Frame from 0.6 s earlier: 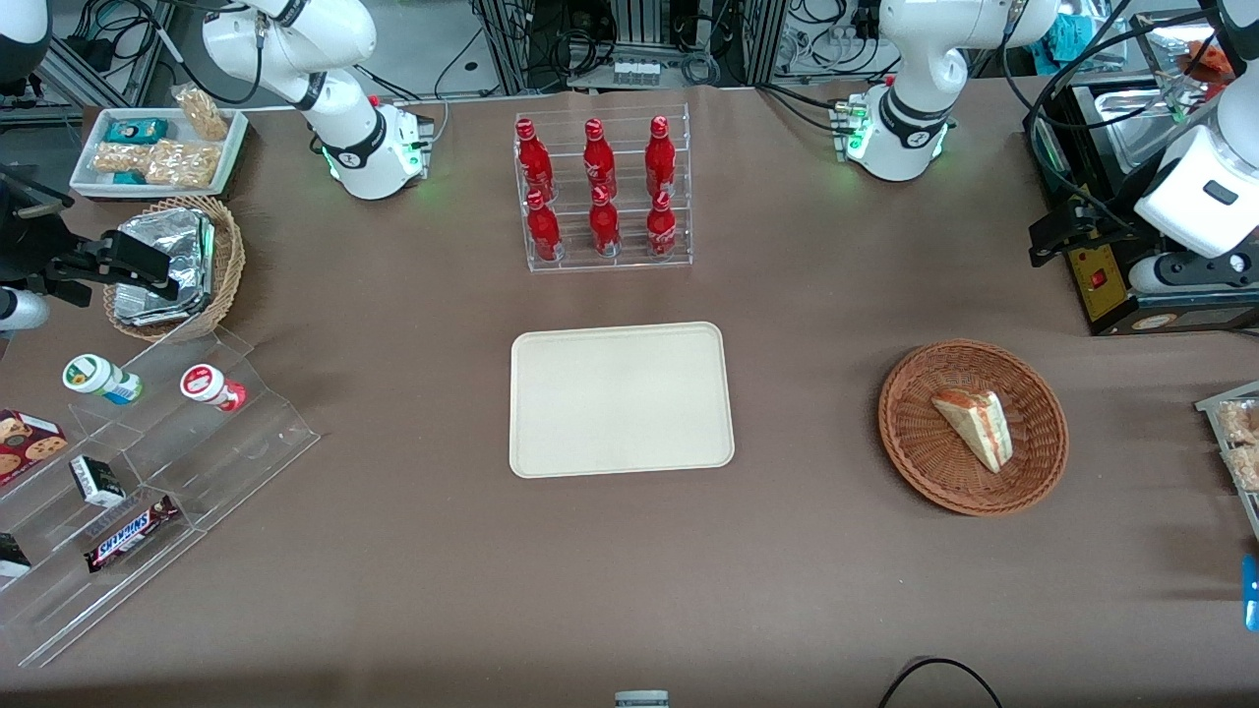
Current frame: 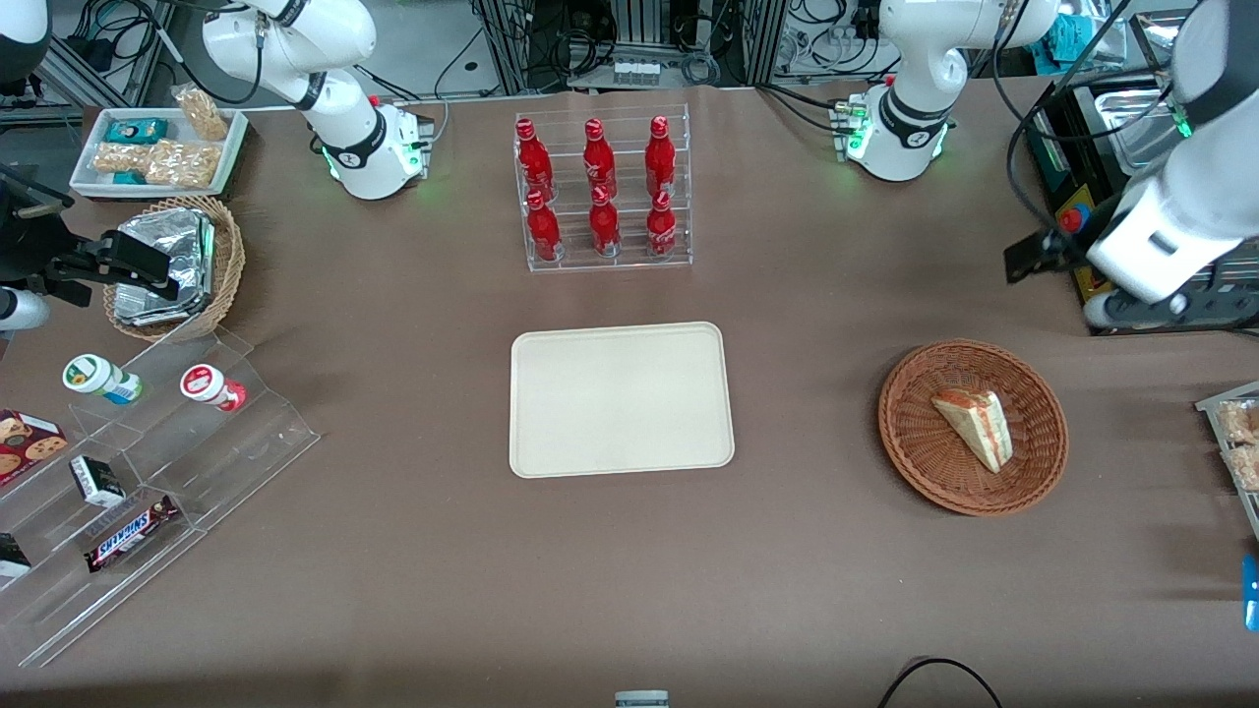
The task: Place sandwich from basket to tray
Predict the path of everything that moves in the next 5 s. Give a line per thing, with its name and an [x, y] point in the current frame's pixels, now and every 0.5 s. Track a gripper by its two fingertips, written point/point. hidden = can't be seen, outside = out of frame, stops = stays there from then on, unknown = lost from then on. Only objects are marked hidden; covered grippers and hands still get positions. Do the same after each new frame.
triangular sandwich: [978, 425] [978, 425] [978, 425] [978, 425] [978, 425] [957, 419] [902, 409] [750, 408] [654, 411] [626, 409] [624, 409]
gripper: [1012, 276]/[1091, 273] [969, 346]/[1034, 342] [974, 373]/[1030, 357] [969, 410]/[1010, 377] [957, 422]/[993, 391] [970, 406]/[980, 398] [892, 380]/[901, 378] [740, 368]/[748, 367] [641, 376]/[649, 375] [617, 380]/[625, 379] [601, 385]/[632, 380]

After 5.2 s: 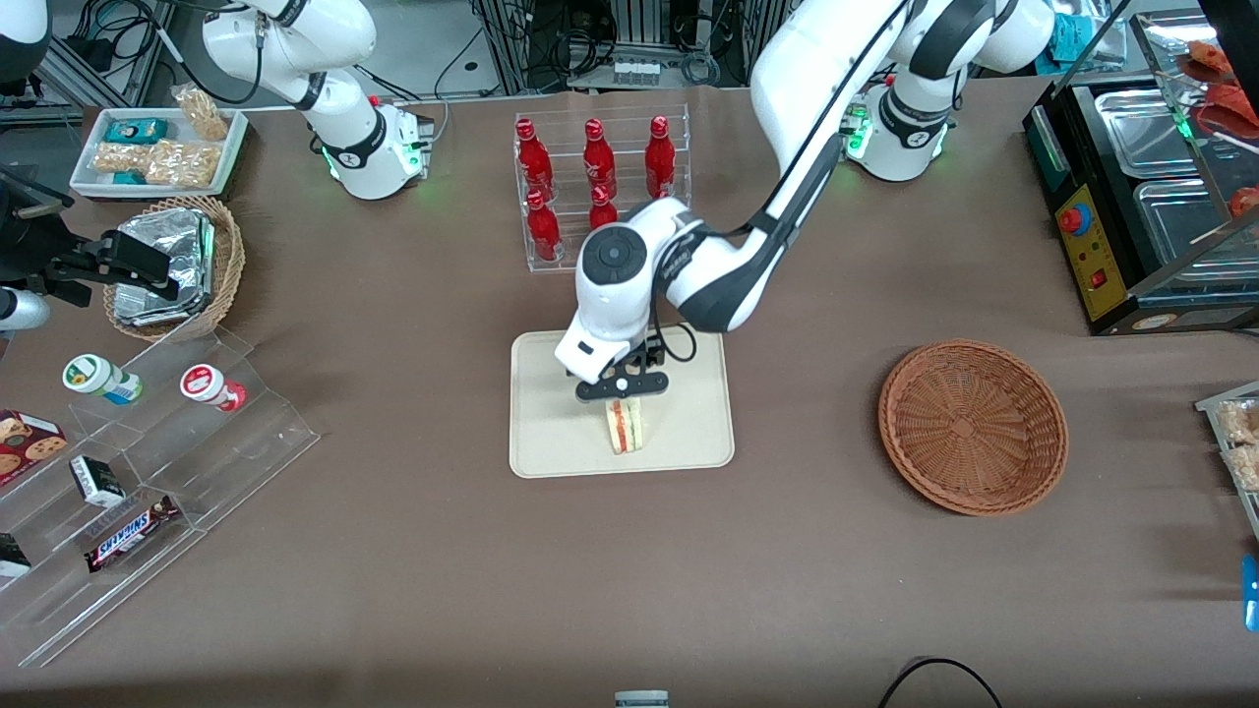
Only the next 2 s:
gripper: [589, 378]/[639, 372] [633, 357]/[690, 344] [741, 366]/[802, 355] [892, 329]/[962, 328] [1022, 303]/[1101, 304]

